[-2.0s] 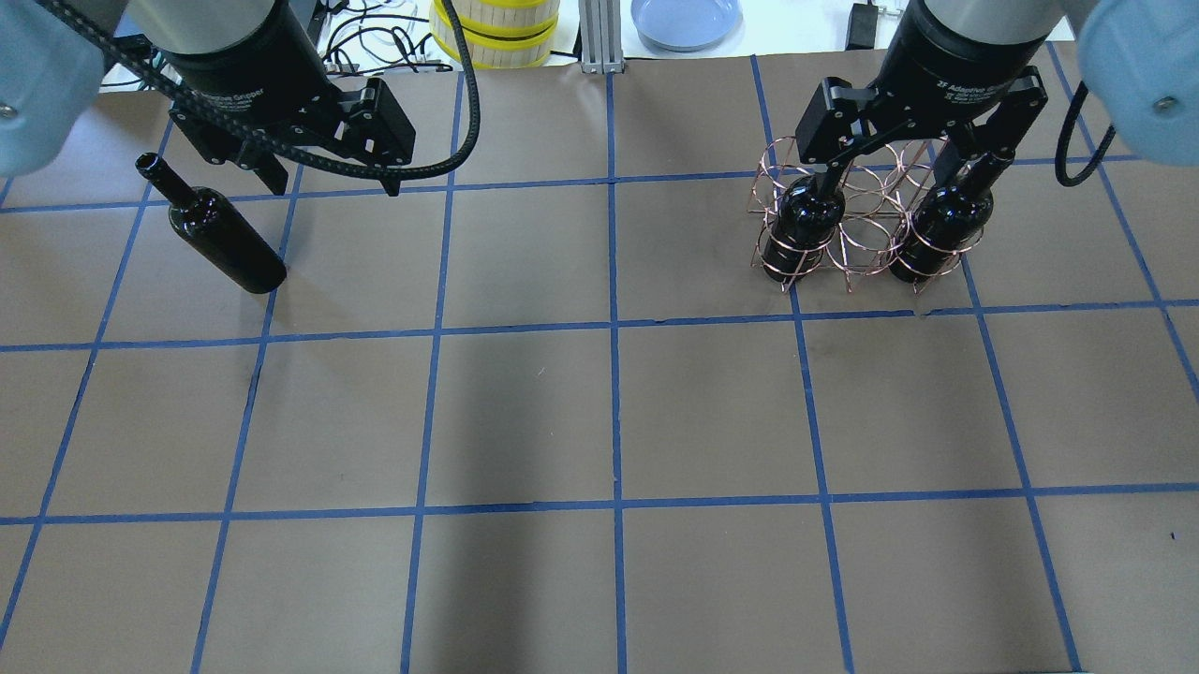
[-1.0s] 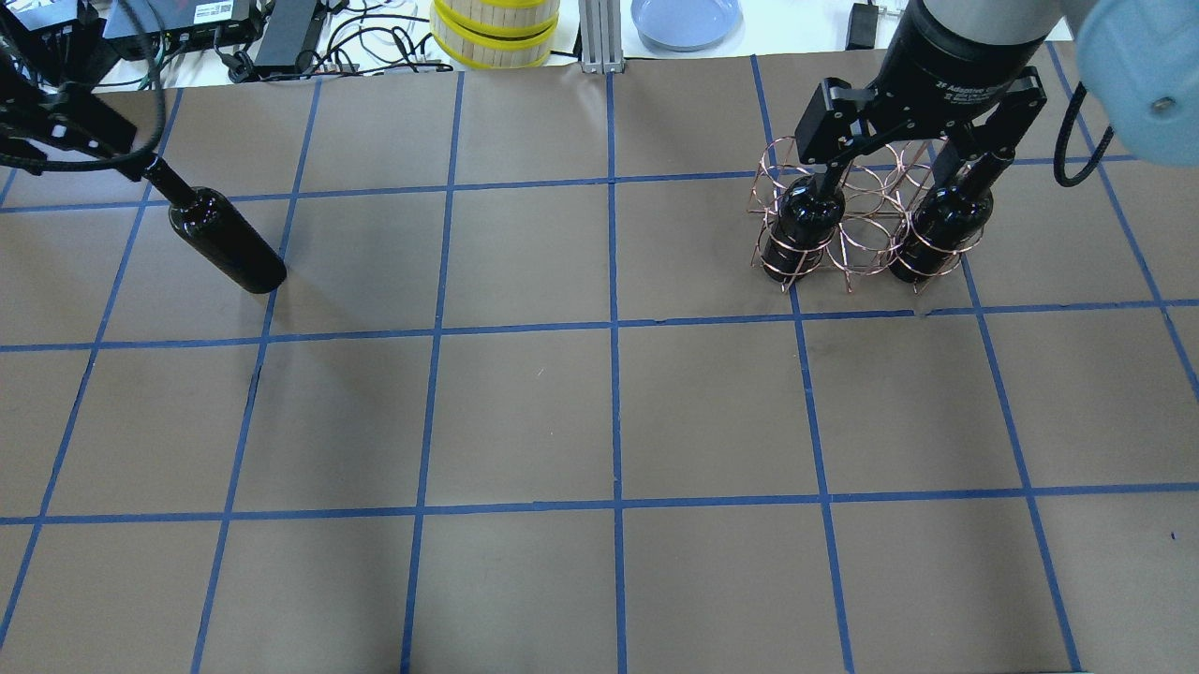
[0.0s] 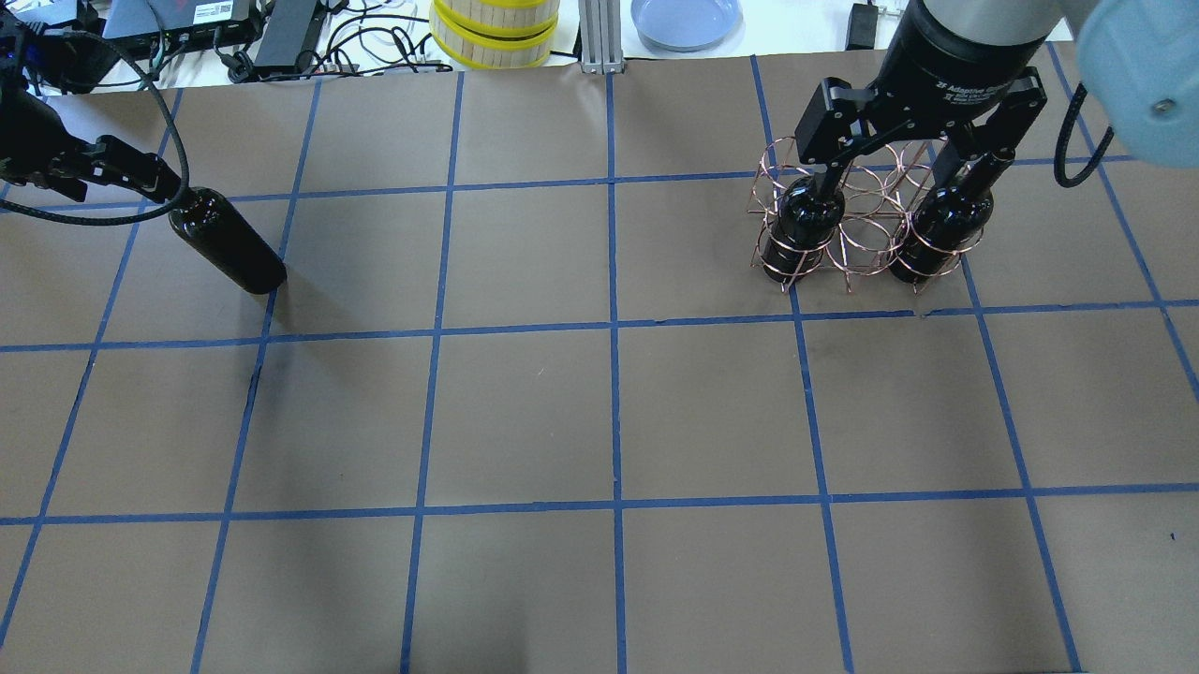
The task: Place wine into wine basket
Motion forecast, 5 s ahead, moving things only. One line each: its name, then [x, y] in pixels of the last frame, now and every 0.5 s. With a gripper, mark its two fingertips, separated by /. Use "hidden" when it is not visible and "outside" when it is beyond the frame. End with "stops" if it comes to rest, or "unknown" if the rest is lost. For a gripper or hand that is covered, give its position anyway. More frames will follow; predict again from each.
dark wine bottle: [219, 232] [219, 232] [219, 232] [219, 232] [219, 232] [219, 232] [219, 232] [219, 232] [219, 232] [239, 229] [300, 224]
robot's left gripper: [86, 192]/[160, 193] [115, 194]/[184, 193] [126, 189]/[193, 189] [132, 187]/[197, 186] [141, 185]/[206, 184] [135, 189]/[197, 190] [148, 183]/[204, 184] [149, 180]/[200, 182] [162, 182]/[189, 183] [160, 179]/[186, 179] [218, 166]/[245, 167]

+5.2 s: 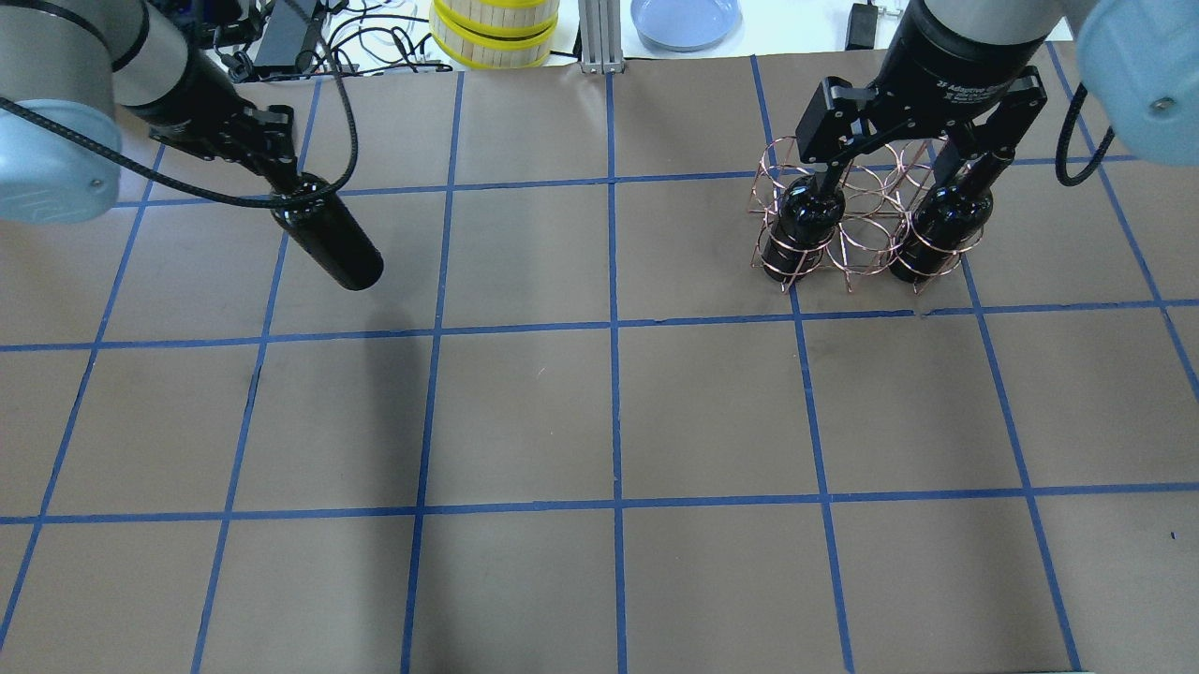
dark wine bottle: [320, 223] [474, 283] [563, 364] [581, 375] [592, 385] [607, 397] [599, 415] stops
robot's left gripper: [267, 167]/[295, 166] [435, 229]/[466, 229] [535, 316]/[566, 319] [561, 332]/[592, 335] [571, 341]/[601, 343] [583, 355]/[613, 356] [577, 366]/[608, 368] [573, 371]/[603, 373] [568, 377]/[601, 378] [552, 368]/[615, 369] [497, 295]/[568, 293]

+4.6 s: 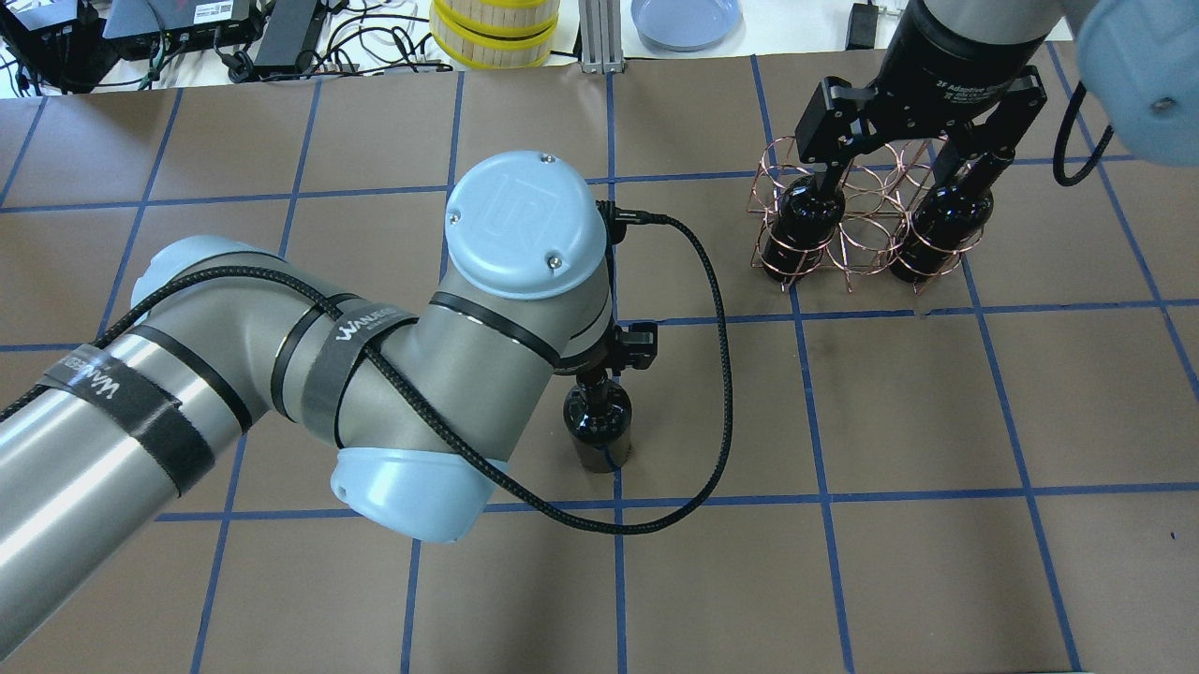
dark wine bottle: [598, 417] [598, 417] [598, 417] [598, 417] [598, 417] [598, 417] [598, 417] [597, 417] [600, 400] [632, 343] [764, 275]
robot's left gripper: [549, 362]/[614, 362] [464, 270]/[537, 267] [282, 204]/[363, 202] [235, 200]/[318, 200] [206, 197]/[309, 201] stops
robot's right gripper: [826, 183]/[935, 177] [818, 188]/[927, 183] [685, 229]/[791, 234] [538, 326]/[634, 326] [547, 380]/[638, 376] [545, 395]/[626, 393] [567, 382]/[623, 382] [574, 381]/[619, 381] [582, 376]/[612, 375] [617, 297]/[651, 299] [738, 219]/[775, 222]

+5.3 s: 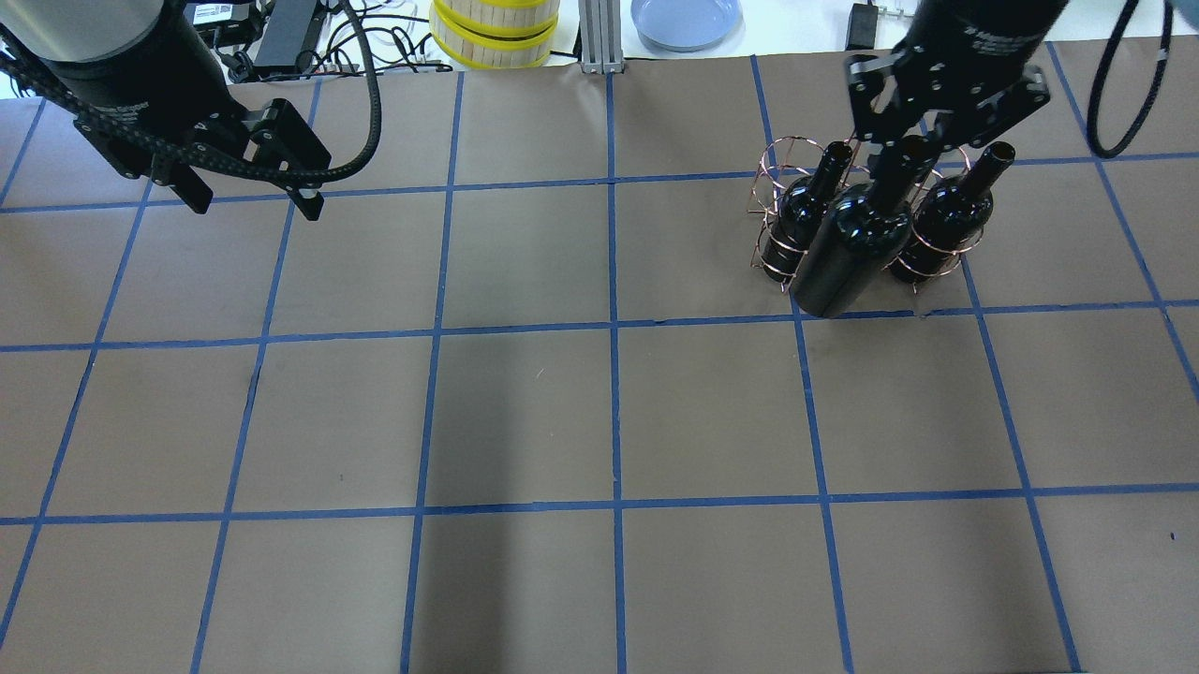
dark wine bottle: [854, 238] [934, 196] [925, 158] [916, 166] [907, 173] [892, 191] [882, 209] stops
robot's right gripper: [875, 172]/[912, 174] [974, 122]/[1011, 124] [963, 80]/[998, 82] [950, 90]/[984, 92] [940, 94]/[972, 96] [923, 120]/[954, 122] [910, 141]/[939, 142] [908, 142]/[947, 143] [901, 119]/[992, 121] [899, 137]/[1009, 134] [890, 217]/[1004, 213]

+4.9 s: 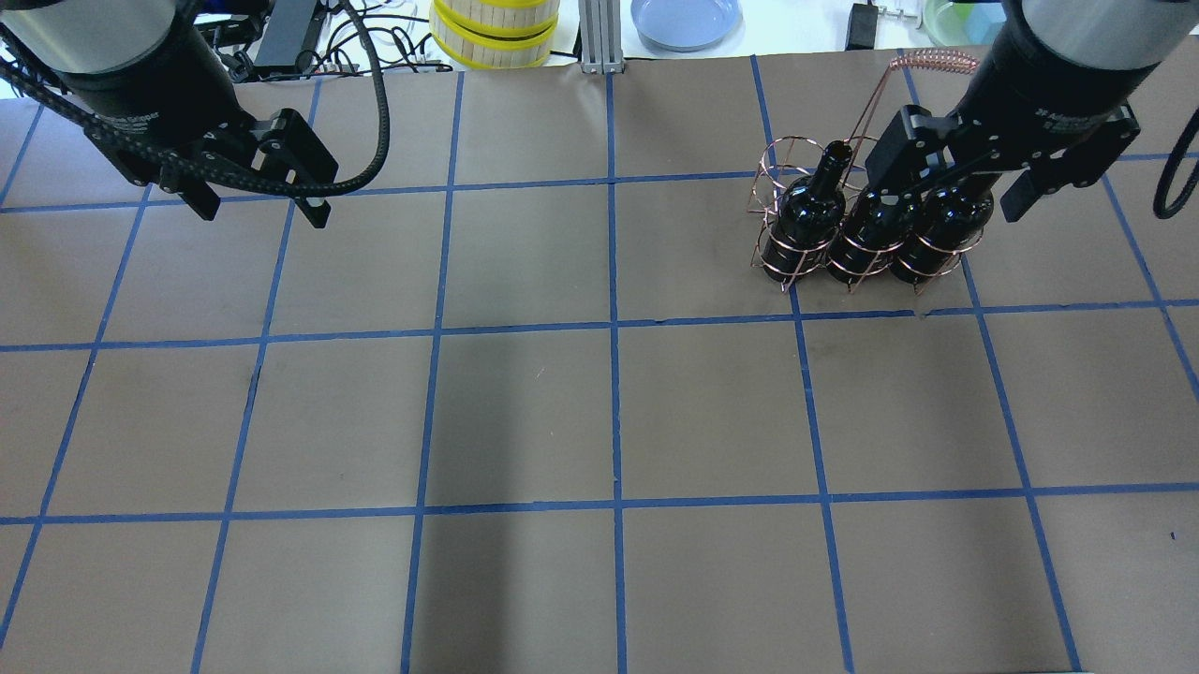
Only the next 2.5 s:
robot's right gripper: [892, 212]/[1000, 209] [898, 202]/[1013, 195] [881, 199]/[993, 192] [851, 201]/[961, 192] [852, 172]/[962, 162] [852, 170]/[962, 161]

